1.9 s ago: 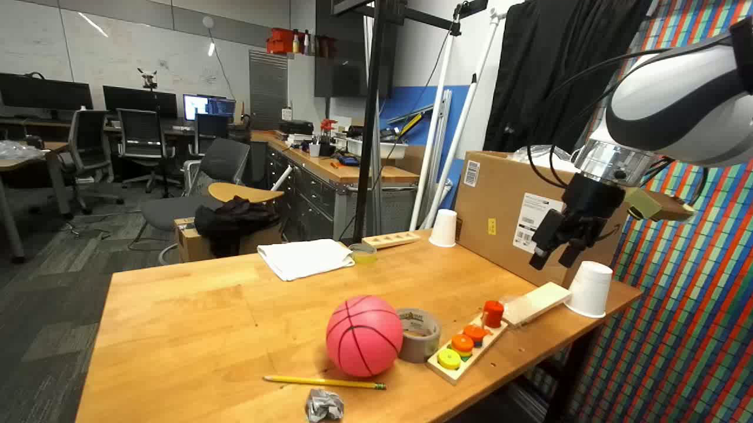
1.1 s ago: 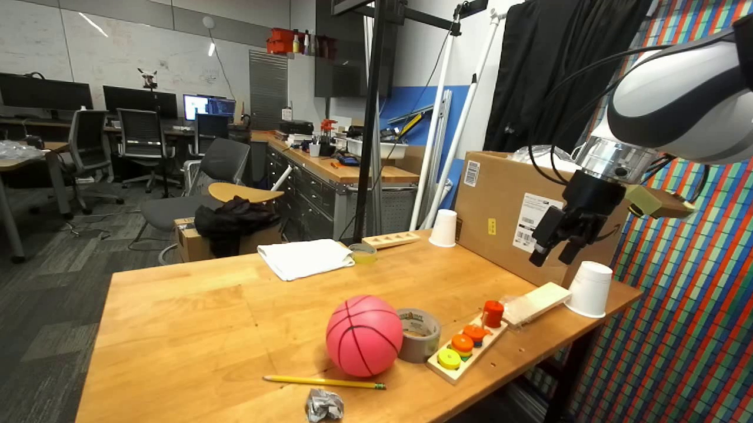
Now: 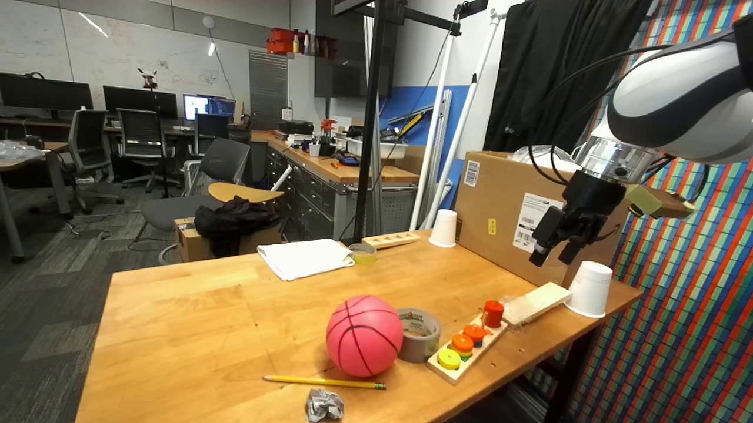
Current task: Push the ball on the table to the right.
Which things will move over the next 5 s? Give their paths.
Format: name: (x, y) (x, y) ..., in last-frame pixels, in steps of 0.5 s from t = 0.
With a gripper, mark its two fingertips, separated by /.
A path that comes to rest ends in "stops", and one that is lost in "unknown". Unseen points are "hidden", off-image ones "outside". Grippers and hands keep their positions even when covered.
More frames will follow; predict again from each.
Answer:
gripper: (563, 261)/(537, 264) (563, 261)/(537, 264) (563, 261)/(537, 264) (563, 261)/(537, 264) (563, 261)/(537, 264) (563, 263)/(537, 266) (541, 267)/(518, 277) (490, 274)/(467, 290) (432, 308)/(411, 340) (359, 334)/(338, 393) (319, 358)/(295, 416)

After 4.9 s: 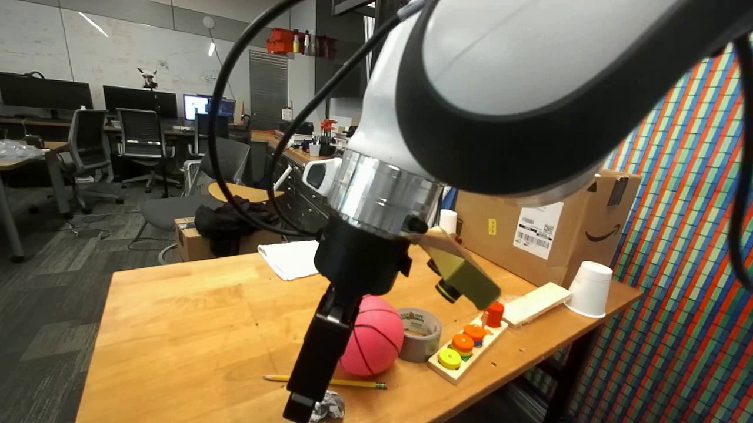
pink basketball: (365, 336) (363, 319) (361, 302) (359, 293) (362, 311) (366, 328) (373, 334) (371, 324) (364, 302) (355, 291) (346, 283)
gray duct tape roll: (414, 335) (420, 331) (425, 327) stops
gripper: (322, 354)/(299, 415) (340, 349)/(319, 388) (383, 237)/(374, 264) (395, 207)/(387, 238) (359, 266)/(351, 309) (355, 329)/(341, 380) (378, 334)/(366, 382) (371, 323)/(360, 365) (358, 280)/(347, 309) (396, 226)/(386, 249) (400, 238)/(391, 264)

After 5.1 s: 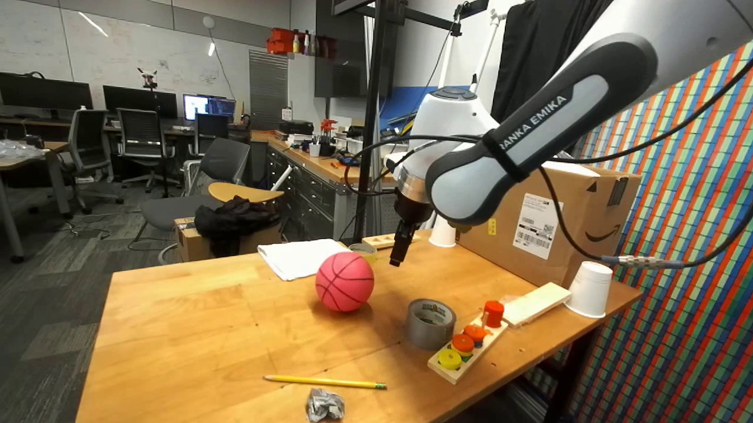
pink basketball: (345, 282) (314, 297) (283, 312) (285, 306) (309, 285) (326, 287) (329, 305) (316, 313) (331, 300) (358, 279) (364, 260)
gripper: (402, 236)/(395, 263) (431, 221)/(428, 256) (400, 239)/(397, 287) (343, 257)/(345, 326) (290, 266)/(294, 343) (216, 257)/(216, 329) (203, 263)/(202, 317) (262, 290)/(265, 330) (300, 264)/(318, 297) (373, 223)/(395, 249) (404, 190)/(423, 220)

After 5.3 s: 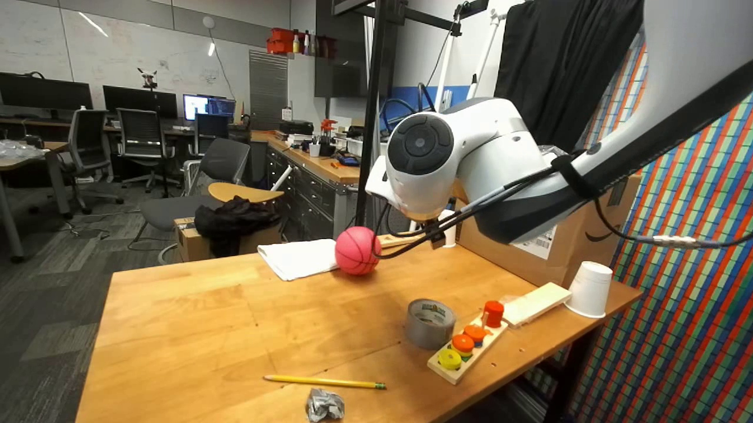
pink basketball: (358, 250) (334, 259) (316, 262) (316, 259) (326, 256) (323, 257) (320, 257) (321, 257) (322, 257) (326, 256) (349, 251)
gripper: (413, 200)/(430, 235) (407, 227)/(417, 272) (373, 243)/(379, 292) (317, 247)/(322, 298) (270, 245)/(272, 289) (288, 234)/(293, 269) (288, 223)/(294, 254) (277, 217)/(282, 245) (274, 225)/(279, 249) (287, 226)/(290, 247) (352, 219)/(353, 235)

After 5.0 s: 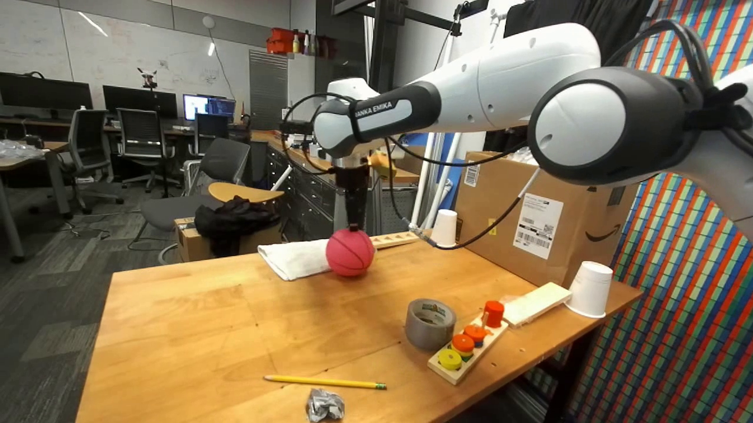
pink basketball: (349, 251) (361, 260) (353, 265) (316, 267) (279, 270) (285, 268) (314, 268) (331, 263) (331, 259) (325, 264) (320, 264)
gripper: (352, 219)/(353, 235) (425, 162)/(426, 182) (435, 162)/(436, 182) (391, 187)/(395, 208) (335, 218)/(347, 243) (293, 240)/(315, 269) (292, 249)/(318, 278) (288, 253)/(314, 282) (285, 240)/(305, 266) (290, 245)/(305, 269) (294, 256)/(303, 277)

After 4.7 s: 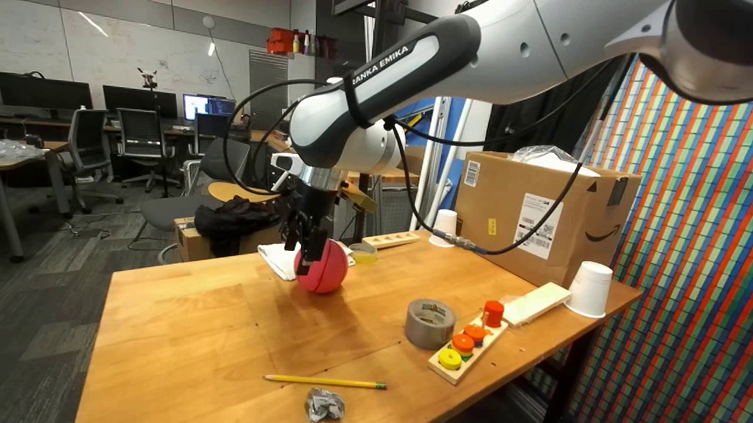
pink basketball: (321, 266) (320, 263) (354, 252) (405, 263) (449, 278) (438, 270) (412, 260) (412, 261) (423, 267) (440, 277) (447, 282)
gripper: (290, 251)/(303, 274) (298, 251)/(307, 272) (352, 232)/(362, 252) (430, 211)/(440, 231) (441, 192)/(449, 214) (436, 193)/(444, 216) (416, 219)/(427, 241) (390, 214)/(408, 238) (383, 236)/(405, 261) (398, 266)/(424, 286) (418, 270)/(443, 286)

